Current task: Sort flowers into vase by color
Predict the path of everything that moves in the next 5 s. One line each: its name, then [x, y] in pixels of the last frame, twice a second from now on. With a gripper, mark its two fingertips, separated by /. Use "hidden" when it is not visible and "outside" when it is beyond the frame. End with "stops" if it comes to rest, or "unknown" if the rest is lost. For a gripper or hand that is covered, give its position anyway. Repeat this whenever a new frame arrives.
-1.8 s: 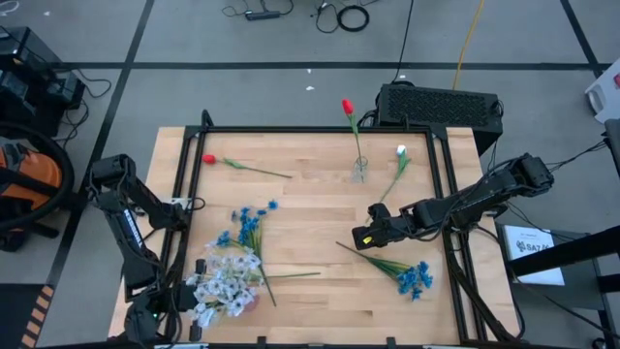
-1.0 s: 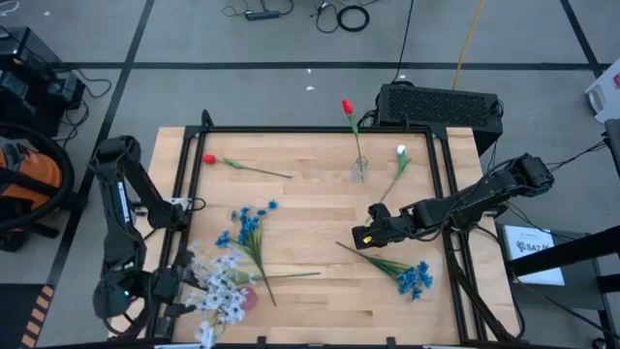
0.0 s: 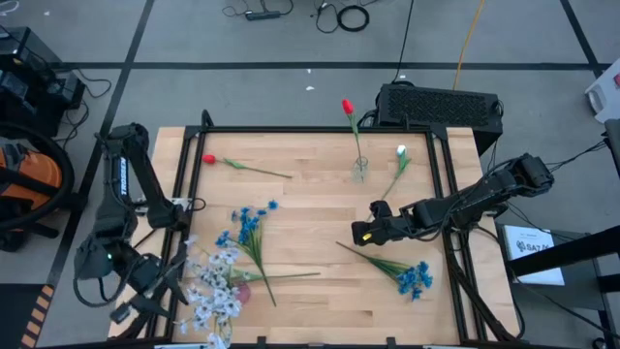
robot's left gripper: [186, 306]/[173, 319] [176, 273]/[161, 286] [198, 183]/[196, 194] [208, 180]/[208, 182] [231, 213]/[231, 213] [251, 225]/[251, 225] [250, 217]/[250, 217] [249, 215]/[249, 215] [249, 215]/[249, 215] [247, 220]/[247, 221] [246, 223]/[246, 223]
robot's right gripper: [358, 236]/[358, 236] [357, 236]/[357, 236] [340, 228]/[340, 228] [311, 214]/[311, 214] [277, 183]/[277, 183] [269, 168]/[269, 168] [253, 156]/[253, 156] [265, 157]/[265, 157] [305, 185]/[305, 185] [332, 212]/[332, 212] [373, 277]/[373, 277]

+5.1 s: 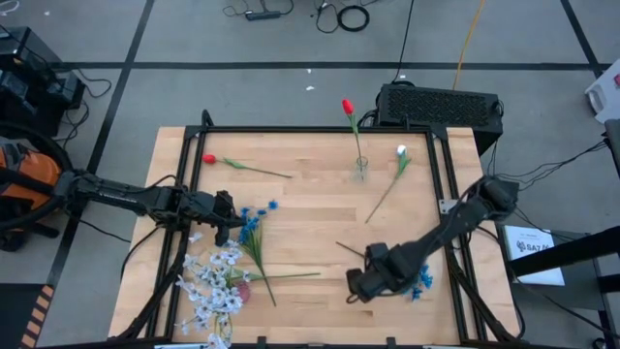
blue flower bunch: [399, 272] [399, 272] [395, 225] [394, 224] [394, 224] [394, 224] [389, 220] [380, 200] [384, 162] [388, 124] [376, 114]
robot's left gripper: [246, 223]/[246, 223] [246, 223]/[246, 223] [248, 220]/[248, 220] [248, 217]/[248, 218] [248, 217]/[248, 218] [248, 219]/[248, 219] [247, 221]/[247, 221] [247, 222]/[247, 222] [247, 218]/[247, 219] [249, 208]/[249, 209] [249, 208]/[249, 209]
robot's right gripper: [374, 283]/[374, 283] [401, 285]/[401, 285] [399, 236]/[399, 236] [400, 234]/[400, 234] [378, 236]/[383, 239] [377, 231]/[388, 238] [375, 236]/[381, 239] [381, 238]/[381, 238] [382, 175]/[382, 175] [374, 133]/[374, 133] [366, 135]/[366, 135]

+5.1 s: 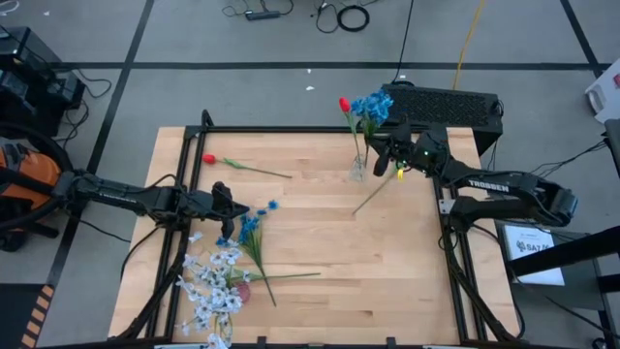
blue flower bunch: [371, 116] [376, 115] [363, 123] [365, 127] [367, 131] [365, 131] [364, 130] [364, 130] [364, 130] [363, 128] [361, 126]
robot's right gripper: [364, 137]/[364, 137] [364, 133]/[364, 133] [360, 140]/[360, 140] [363, 145]/[363, 145] [364, 151]/[365, 149] [365, 153]/[369, 146] [379, 147]/[386, 139] [406, 147]/[409, 146] [402, 164]/[407, 165] [393, 167]/[403, 172] [398, 175]/[399, 176]

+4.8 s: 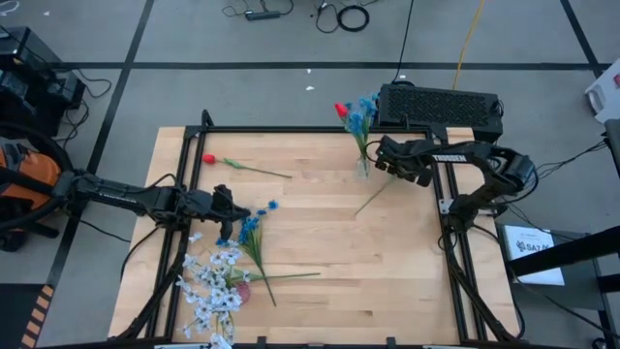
white tulip: [391, 174] [389, 197] [387, 220] [356, 212] [324, 203] [283, 183] [244, 187] [242, 182] [243, 179] stops
robot's left gripper: [250, 213]/[250, 213] [250, 214]/[250, 214] [250, 214]/[250, 214] [250, 216]/[250, 216] [252, 209]/[252, 209] [247, 181]/[247, 182] [251, 179]/[251, 189] [250, 178]/[250, 188] [250, 179]/[251, 189] [258, 176]/[259, 186] [249, 173]/[251, 183]
robot's right gripper: [395, 172]/[402, 175] [407, 182]/[408, 182] [383, 211]/[383, 211] [324, 206]/[324, 206] [318, 207]/[318, 207] [283, 179]/[283, 179] [245, 182]/[245, 181] [245, 178]/[245, 177] [246, 171]/[246, 171] stops

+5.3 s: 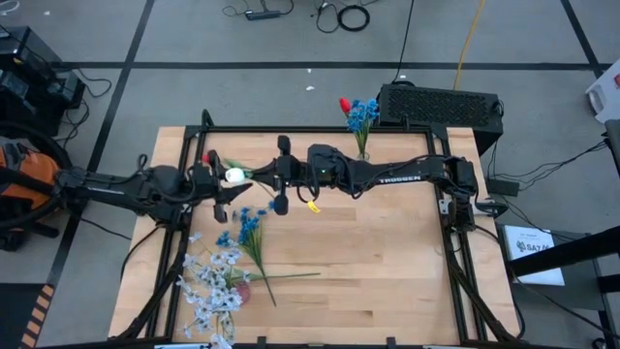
white tulip: [243, 177] [243, 177] [243, 175] [233, 170] [224, 164] [214, 158] [205, 169] [179, 173] [166, 194] [159, 213] [176, 222]
robot's left gripper: [250, 174]/[252, 183] [257, 177]/[258, 185] [257, 183]/[257, 183] [233, 173]/[233, 173] [210, 159]/[210, 159] [224, 168]/[224, 168] [221, 182]/[221, 182] [192, 185]/[192, 185] [184, 206]/[183, 206] [173, 228]/[173, 228] [191, 236]/[191, 236]
robot's right gripper: [247, 174]/[247, 174] [247, 174]/[247, 174] [248, 174]/[248, 172] [291, 186]/[293, 178] [322, 227]/[323, 222] [307, 244]/[308, 240] [314, 251]/[314, 248] [313, 248]/[314, 245] [311, 236]/[313, 234] [309, 231]/[311, 229] [309, 227]/[311, 226]

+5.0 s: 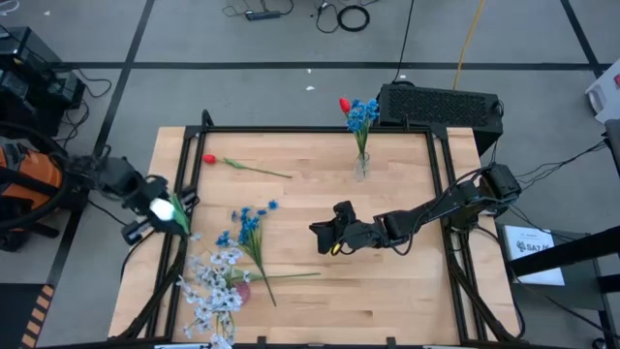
white flower bunch: [214, 290] [216, 294] [220, 297] [221, 298] [222, 298] [222, 298] [222, 298] [225, 294] stops
white tulip: [176, 222] [178, 246] [181, 265] [180, 274] [177, 276] [178, 274] [178, 273] [185, 279] [193, 287] [203, 295] [210, 297]
robot's left gripper: [191, 236]/[191, 236] [201, 262]/[201, 262] [205, 274]/[205, 274] [199, 279]/[199, 279] [198, 279]/[198, 279] [198, 275]/[198, 275] [198, 274]/[198, 275] [201, 280]/[201, 280] [207, 291]/[207, 291] [215, 298]/[215, 298] [219, 301]/[219, 301]

